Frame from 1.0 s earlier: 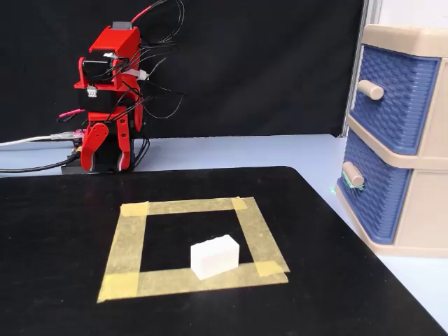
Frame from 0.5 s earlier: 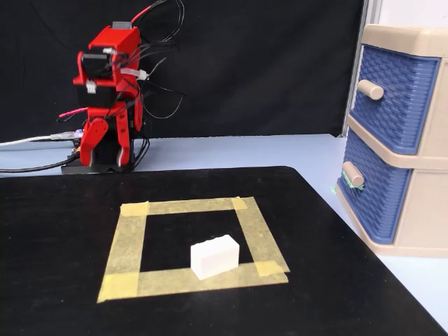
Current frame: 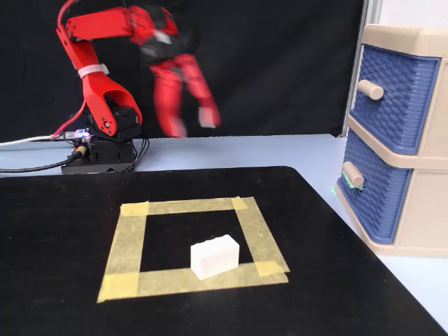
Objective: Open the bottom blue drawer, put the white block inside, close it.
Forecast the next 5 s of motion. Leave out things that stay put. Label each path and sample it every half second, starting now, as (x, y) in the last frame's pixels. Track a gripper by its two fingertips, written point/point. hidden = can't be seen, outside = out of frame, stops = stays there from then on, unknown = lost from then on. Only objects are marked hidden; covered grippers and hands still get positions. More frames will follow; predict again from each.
white block: (215, 257) (215, 257) (215, 257) (215, 257) (215, 257) (215, 257) (214, 256) (211, 253) (245, 159) (306, 55) hidden
blue drawer with green-marked knob: (413, 184) (413, 184) (413, 184) (384, 182) (344, 180) (344, 180) (344, 180) (344, 180) (344, 180) (344, 180) (359, 181)
red robot gripper: (179, 136)/(211, 126) (289, 188)/(301, 155) (342, 200)/(348, 164) (319, 190)/(327, 167) (261, 180)/(276, 162) (206, 168)/(233, 163) (192, 235)/(218, 250) (192, 250)/(216, 266) (234, 172)/(258, 171) (304, 105)/(331, 86) (311, 156)/(345, 141)

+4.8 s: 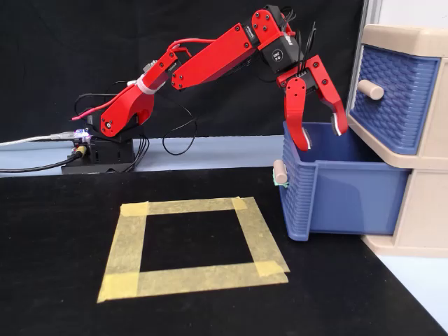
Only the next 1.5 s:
blue drawer with green-marked knob: (344, 180) (383, 182) (414, 184) (414, 184)
red robot gripper: (307, 149)/(340, 134) (317, 167)/(352, 151) (288, 165)/(324, 151) (139, 97)/(175, 96)

